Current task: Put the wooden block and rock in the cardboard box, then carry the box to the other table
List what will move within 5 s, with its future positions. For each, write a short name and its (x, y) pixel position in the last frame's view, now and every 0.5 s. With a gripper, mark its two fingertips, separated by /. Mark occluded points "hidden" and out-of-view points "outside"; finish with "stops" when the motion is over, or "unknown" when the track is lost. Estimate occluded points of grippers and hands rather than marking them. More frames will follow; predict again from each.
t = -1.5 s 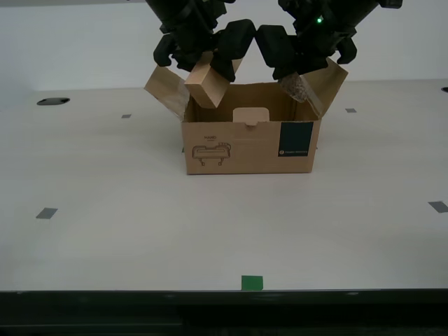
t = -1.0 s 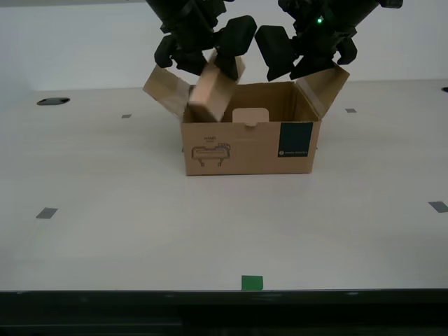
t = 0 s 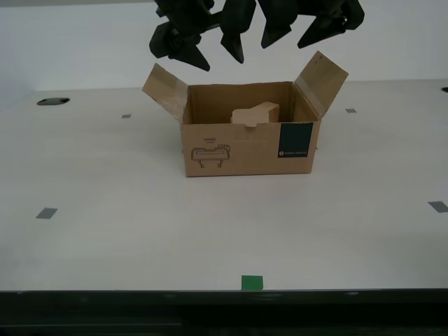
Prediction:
left gripper: (209, 71)/(242, 63) outside outside outside outside outside (112, 21)/(143, 5) (116, 37)/(147, 20) (119, 52)/(150, 34) (119, 56)/(149, 38) (124, 65)/(154, 47)
right gripper: (263, 48)/(299, 48) outside outside outside outside outside outside outside outside (354, 0)/(394, 9) (346, 11)/(386, 25)

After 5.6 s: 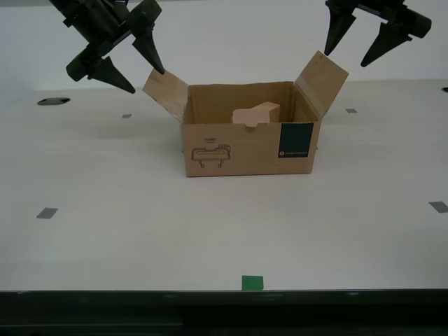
wooden block: (255, 124) (255, 124) (255, 124) (255, 124) (255, 124) (255, 124) (255, 124) (255, 124) (255, 124) (255, 122) (255, 104)
cardboard box: (249, 122) (249, 122) (249, 122) (249, 122) (249, 122) (249, 122) (249, 122) (249, 122) (249, 122) (249, 120) (249, 105)
left gripper: (134, 92)/(164, 74) (137, 90)/(167, 71) (144, 98)/(172, 79) (149, 107)/(176, 88) (164, 111)/(191, 92) (167, 110)/(195, 90) (173, 106)/(190, 94) (178, 102)/(186, 97) (181, 100)/(184, 98) (182, 97)/(185, 95) (178, 82)/(181, 80)
right gripper: (326, 55)/(362, 66) (304, 88)/(337, 99) (300, 85)/(334, 97) (300, 85)/(333, 97) (298, 85)/(331, 97) (297, 85)/(330, 97) (303, 88)/(324, 95) (308, 89)/(317, 93) (310, 90)/(313, 91) (310, 90)/(312, 91) (313, 71)/(316, 72)

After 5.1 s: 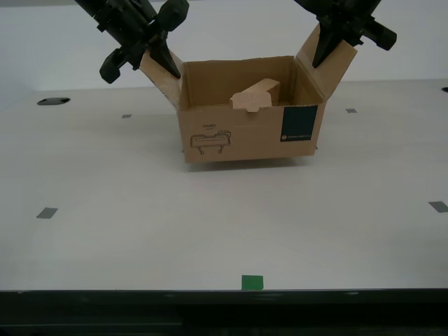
left gripper: (177, 80)/(180, 78) (179, 79)/(182, 77) (179, 79)/(182, 77) (178, 76)/(181, 74) (177, 72)/(180, 70) (176, 69)/(179, 67) (173, 69)/(176, 67) stops

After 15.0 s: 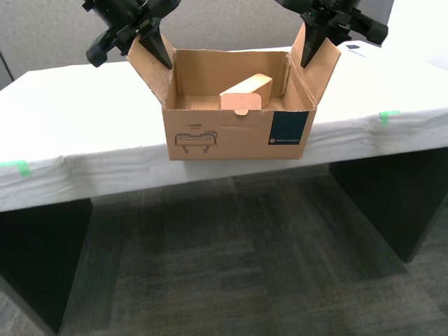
wooden block: (246, 95) (245, 94) (244, 93) (244, 95) (255, 94) (270, 92) (282, 93) (288, 95) (281, 113) stops
cardboard box: (235, 98) (233, 97) (232, 97) (231, 98) (244, 98) (264, 97) (281, 97) (284, 100) (276, 115) stops
left gripper: (169, 71)/(172, 69) (169, 69)/(172, 67) (169, 69)/(172, 66) (170, 68)/(173, 66) (180, 69)/(183, 67) (195, 70)/(198, 68) (209, 81)/(212, 79) (219, 81)/(222, 79) (216, 89)/(219, 88) (216, 87)/(221, 85) (213, 88)/(224, 83)
right gripper: (302, 66)/(305, 68) (300, 66)/(303, 67) (298, 67)/(301, 68) (298, 68)/(300, 69) (309, 66)/(312, 67) (327, 61)/(329, 62) (335, 55)/(338, 55) (341, 62)/(343, 63) (333, 85)/(336, 85) stops

